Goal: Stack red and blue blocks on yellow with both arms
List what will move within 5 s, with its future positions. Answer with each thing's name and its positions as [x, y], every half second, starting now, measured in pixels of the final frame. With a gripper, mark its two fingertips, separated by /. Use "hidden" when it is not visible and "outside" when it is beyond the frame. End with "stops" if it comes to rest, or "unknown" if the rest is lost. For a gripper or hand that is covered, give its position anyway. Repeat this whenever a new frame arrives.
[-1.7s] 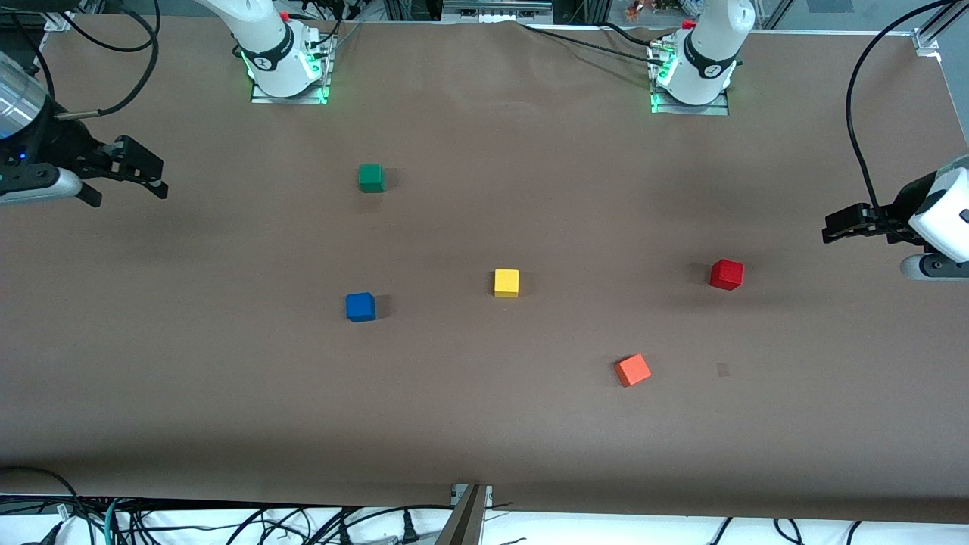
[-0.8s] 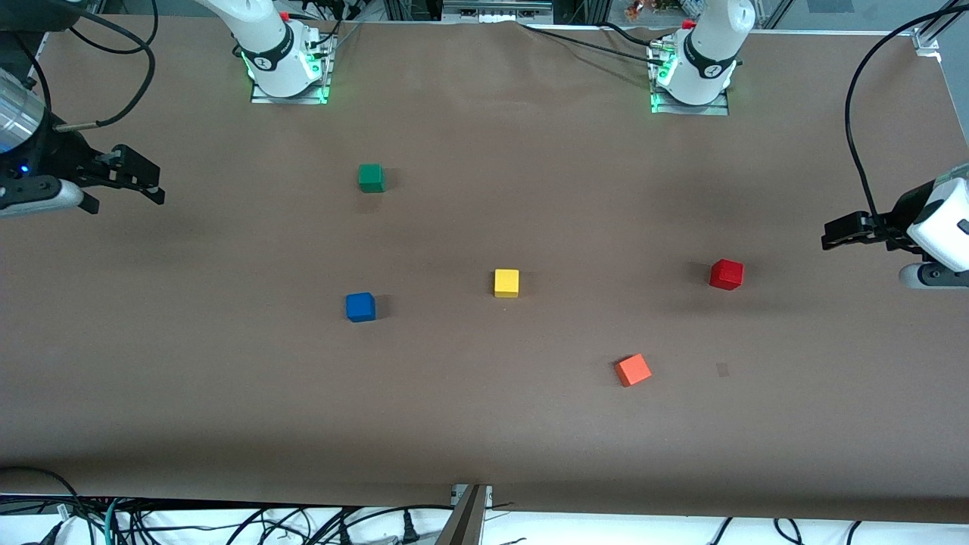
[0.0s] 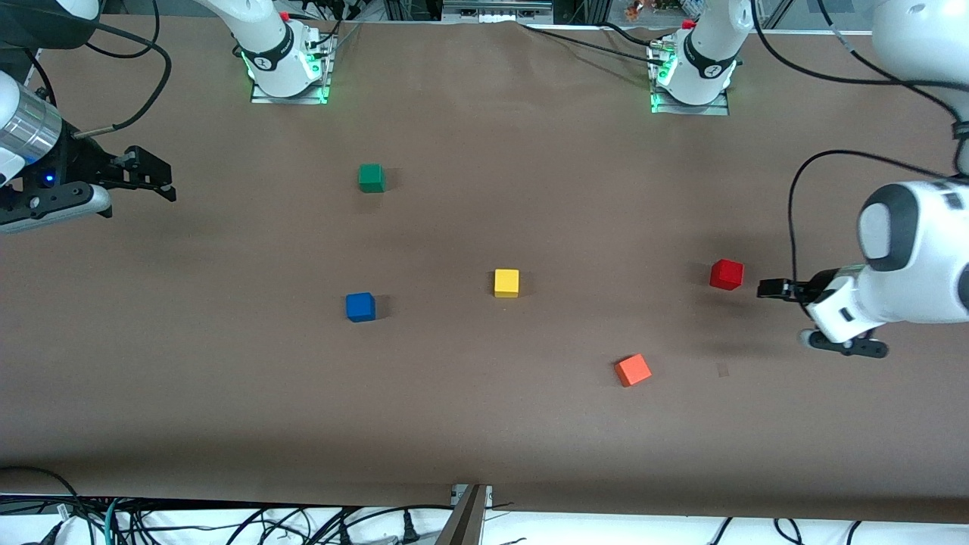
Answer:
red block: [727, 274] [726, 275] [724, 275] [716, 279] [668, 284] [613, 286] hidden [507, 276] hidden hidden [507, 276]
blue block: [360, 307] [360, 307] [360, 307] [360, 307] [360, 307] [360, 307] [360, 307] [360, 307] [360, 307] [370, 300] [393, 285]
robot's left gripper: [761, 292]/[805, 299] [730, 281]/[770, 292] [710, 267]/[748, 277] [713, 267]/[734, 273] [667, 280]/[692, 283] [536, 275]/[561, 274] [496, 270]/[520, 269] [493, 269]/[517, 268] [489, 274]/[526, 272] [544, 309]/[591, 302] [739, 318]/[797, 312]
robot's right gripper: [114, 212]/[172, 197] [129, 224]/[185, 212] [119, 223]/[176, 210] [120, 223]/[177, 210] [145, 228]/[198, 215] [229, 247]/[279, 239] [312, 296]/[357, 291] [329, 314]/[371, 310] [336, 317]/[374, 314] [348, 317]/[371, 315] [376, 297]/[402, 296]

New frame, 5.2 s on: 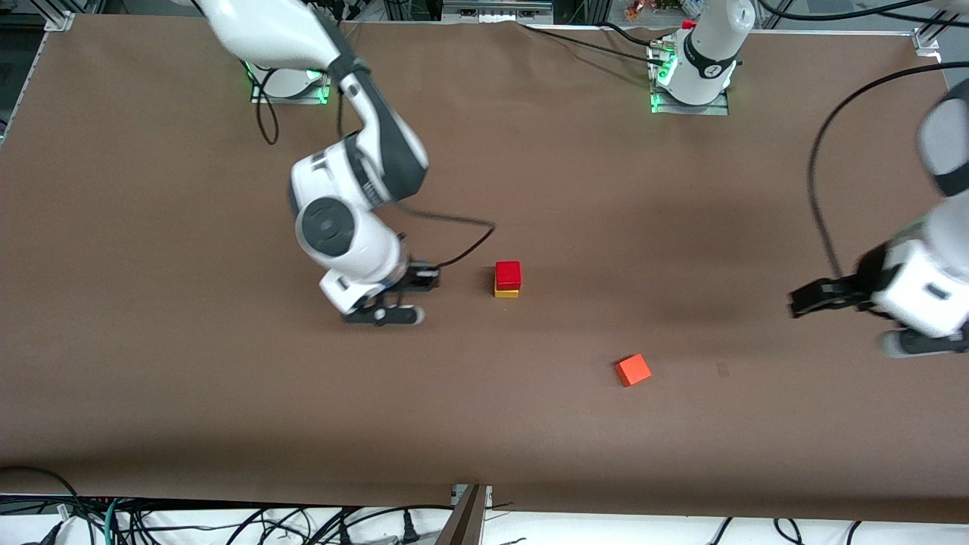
blue block: [419, 276] [484, 248] hidden hidden hidden hidden hidden hidden hidden hidden hidden
robot's left gripper: [795, 311]/[854, 304] [824, 294]/[882, 286] [822, 287]/[880, 279] [816, 246]/[875, 241] [814, 236]/[872, 234] stops
robot's right gripper: [404, 285]/[430, 286] [460, 257]/[486, 260] [484, 255]/[510, 258] [494, 268]/[520, 271] [494, 276]/[520, 278] [496, 283]/[521, 286] [489, 281]/[527, 284] [482, 279]/[526, 283] [478, 276]/[522, 281] stops

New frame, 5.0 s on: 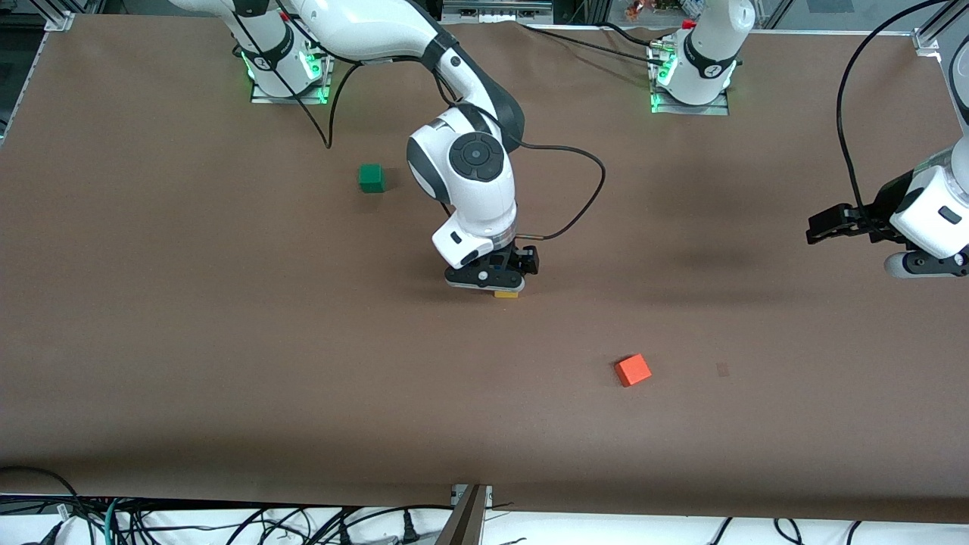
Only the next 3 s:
robot's right gripper: [476, 275]/[520, 280] [476, 275]/[521, 280] [466, 277]/[511, 280] [417, 283]/[465, 280] [332, 260]/[383, 254] [253, 207]/[307, 199] [186, 206]/[241, 198]

